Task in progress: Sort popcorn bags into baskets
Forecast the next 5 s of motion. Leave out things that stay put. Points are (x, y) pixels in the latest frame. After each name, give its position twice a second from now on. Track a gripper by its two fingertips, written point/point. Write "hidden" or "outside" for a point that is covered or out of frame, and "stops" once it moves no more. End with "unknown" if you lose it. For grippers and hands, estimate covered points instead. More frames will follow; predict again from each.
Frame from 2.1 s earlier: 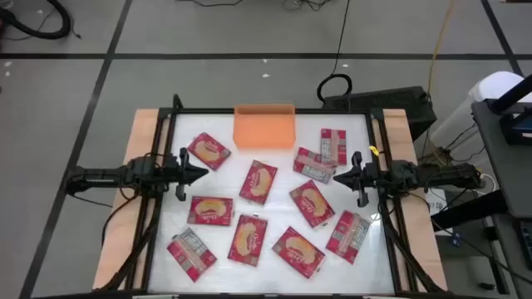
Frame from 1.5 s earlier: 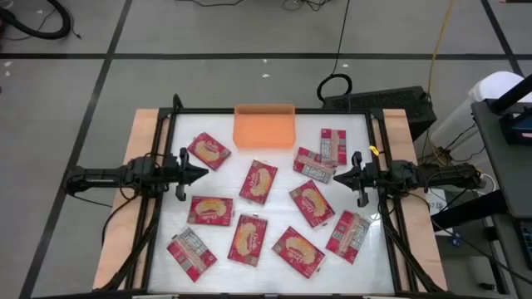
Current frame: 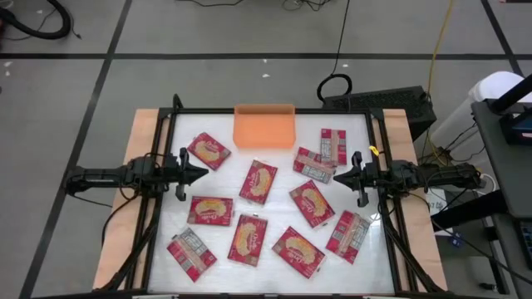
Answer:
robot's left gripper: (208, 171)/(208, 172) (208, 171)/(208, 172) (208, 171)/(208, 172) (208, 171)/(208, 172) (208, 171)/(208, 172) (208, 171)/(208, 172) (208, 169)/(208, 170) (204, 165)/(204, 166) (171, 147)/(171, 149) (178, 143)/(178, 144) (209, 166)/(209, 168)

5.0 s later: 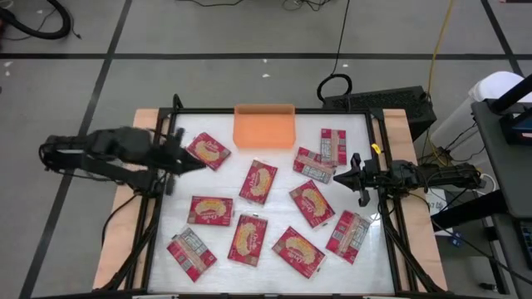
red popcorn bag: (210, 211) (210, 211) (210, 211) (210, 211) (211, 210) (219, 202) (243, 186) (265, 180) (283, 186) (287, 185) (287, 182)
robot's left gripper: (209, 166)/(209, 168) (200, 195)/(201, 199) (192, 208)/(198, 222) (185, 210)/(192, 224) (189, 209)/(194, 221) (200, 206)/(200, 207) (224, 177)/(224, 178) (255, 173)/(255, 173) (270, 180)/(270, 180) stops
robot's right gripper: (333, 180)/(333, 180) (333, 179)/(333, 179) (333, 177)/(333, 177) (334, 173)/(334, 173) (334, 173)/(334, 173) (332, 172)/(332, 172) (316, 171)/(317, 168) (289, 180)/(291, 170) (288, 182)/(289, 169) (293, 168)/(296, 157) (293, 182)/(292, 172)

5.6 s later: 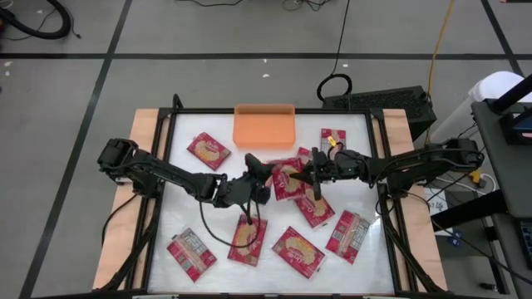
red popcorn bag: (287, 179) (296, 146) (294, 143) (292, 143) (289, 142) (284, 144) (281, 142) (276, 129) (264, 110) (252, 110) (254, 120)
robot's left gripper: (274, 162)/(274, 166) (265, 130)/(269, 138) (276, 147)/(279, 155) (271, 155)/(274, 165) (270, 146)/(274, 159) (271, 149)/(272, 152) (272, 147)/(272, 148) (266, 130)/(267, 131) (252, 114)/(253, 114) (243, 115)/(244, 115) (244, 121)/(246, 122)
robot's right gripper: (290, 172)/(290, 172) (299, 138)/(299, 138) (298, 138)/(298, 138) (297, 142)/(297, 142) (292, 140)/(292, 139) (286, 143)/(286, 143) (284, 143)/(284, 142) (291, 142)/(295, 135) (298, 158)/(301, 151) (300, 161)/(303, 153) (307, 161)/(310, 153)

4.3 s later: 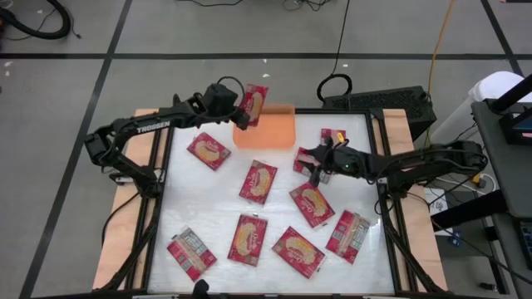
red popcorn bag: (253, 105) (252, 117) (256, 125) (257, 127) (257, 127) (257, 127) (254, 127) stops
robot's left gripper: (243, 110)/(243, 111) (245, 121)/(246, 121) (242, 121)/(246, 123) (257, 114)/(260, 117) (271, 122)/(272, 123) (266, 131)/(266, 131) (256, 131)/(256, 131) (251, 130)/(251, 131) (256, 130)/(256, 130) (275, 163)/(275, 164) (275, 171)/(275, 171)
robot's right gripper: (298, 160)/(301, 152) (305, 161)/(308, 153) (308, 161)/(311, 153) (308, 160)/(311, 153) (309, 159)/(312, 152) (309, 160)/(312, 153) (309, 160)/(312, 153) (309, 160)/(312, 153) (308, 165)/(311, 159) (314, 183)/(315, 173) (320, 181)/(322, 170)

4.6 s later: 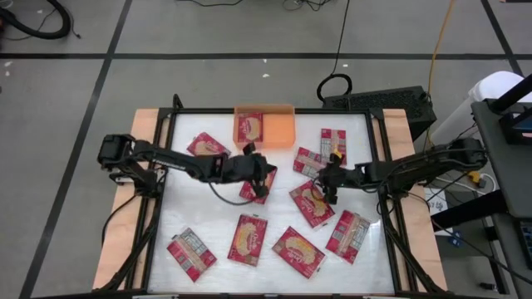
red popcorn bag: (314, 165) (314, 164) (313, 163) (313, 162) (311, 162) (308, 161) (302, 160) (296, 162) (293, 161) (278, 164) (266, 171)
robot's left gripper: (276, 167)/(276, 168) (275, 171)/(275, 171) (277, 176)/(279, 181) (286, 170)/(291, 185) (287, 174)/(290, 186) (287, 172)/(290, 183) (288, 171)/(291, 185) (291, 163)/(293, 176) (293, 168)/(293, 169) (273, 161)/(273, 162) (267, 170)/(267, 171)
robot's right gripper: (316, 183)/(318, 172) (320, 179)/(321, 171) (317, 173)/(317, 173) (322, 174)/(322, 174) (331, 174)/(330, 166) (321, 175)/(321, 174) (307, 168)/(307, 168) (300, 171)/(301, 171) (298, 168)/(298, 167) (308, 165)/(310, 158) (280, 175)/(285, 162)

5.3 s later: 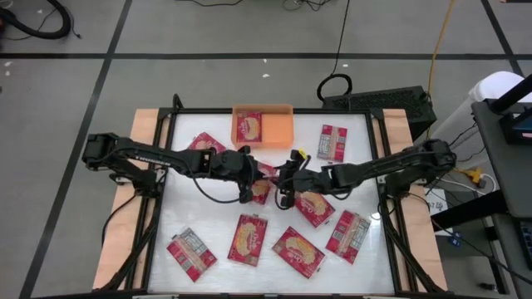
red popcorn bag: (265, 172) (265, 176) (274, 167) (274, 158) (278, 158) (276, 159) (265, 163) (256, 171) (250, 179) (252, 180) (258, 171)
robot's left gripper: (267, 176)/(267, 176) (263, 174)/(264, 177) (247, 166)/(251, 173) (253, 166)/(257, 172) (246, 161)/(249, 168) (260, 164)/(261, 172) (264, 163)/(264, 164) (249, 165)/(249, 167) (242, 180)/(242, 181) (242, 184)/(242, 185) (243, 174)/(244, 178)
robot's right gripper: (272, 178)/(274, 168) (276, 173)/(277, 172) (287, 164)/(287, 164) (292, 156)/(292, 156) (295, 152)/(295, 152) (297, 158)/(297, 157) (290, 160)/(290, 158) (295, 170)/(298, 159) (266, 180)/(268, 167) (255, 180)/(255, 173) (258, 169)/(258, 169)

